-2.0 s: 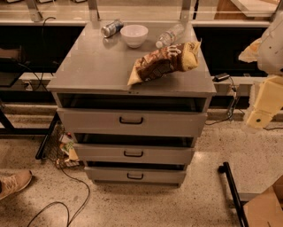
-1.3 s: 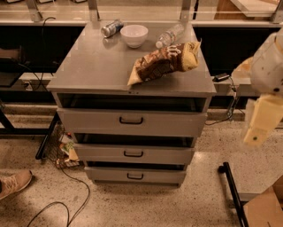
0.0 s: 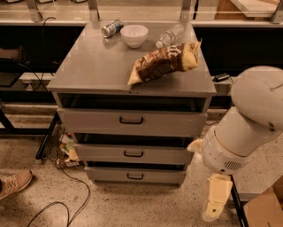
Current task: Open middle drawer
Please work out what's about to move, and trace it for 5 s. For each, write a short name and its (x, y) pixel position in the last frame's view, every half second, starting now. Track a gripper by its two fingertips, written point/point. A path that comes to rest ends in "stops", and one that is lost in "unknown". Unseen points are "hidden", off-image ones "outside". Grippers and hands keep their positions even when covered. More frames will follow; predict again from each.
grey drawer with black handle: (134, 150) (134, 150) (134, 150) (134, 150) (134, 150) (134, 150) (134, 150) (134, 150) (134, 150) (133, 152) (133, 157)
robot gripper: (187, 149)/(209, 219) (188, 156)/(204, 215) (189, 156)/(199, 209) (189, 153)/(194, 200) (184, 150)/(188, 194) (177, 146)/(180, 189) (170, 142)/(173, 184) (165, 139)/(167, 178) (164, 137)/(164, 175) (165, 146)/(164, 173) (166, 154)/(165, 169)

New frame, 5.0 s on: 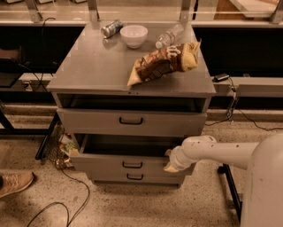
grey drawer with black handle: (133, 157) (132, 162) (132, 165) (132, 166) (132, 167) (132, 168) (132, 168) (132, 170) stops
robot gripper: (166, 154)/(165, 169) (166, 166)/(166, 179) (167, 172)/(167, 186) (167, 174)/(168, 188) (168, 176)/(168, 190) (168, 180)/(168, 194) (168, 180)/(168, 194) (169, 181)/(169, 201) (168, 176)/(172, 215) (171, 176)/(173, 218) (172, 183)/(172, 211)

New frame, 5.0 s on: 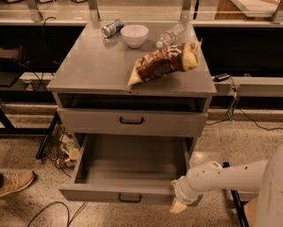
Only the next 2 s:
grey drawer with black handle: (131, 172) (131, 176) stops
robot gripper: (172, 183)/(172, 211) (173, 193)/(173, 209) (173, 198)/(173, 210) (173, 198)/(173, 212) (172, 197)/(172, 217)

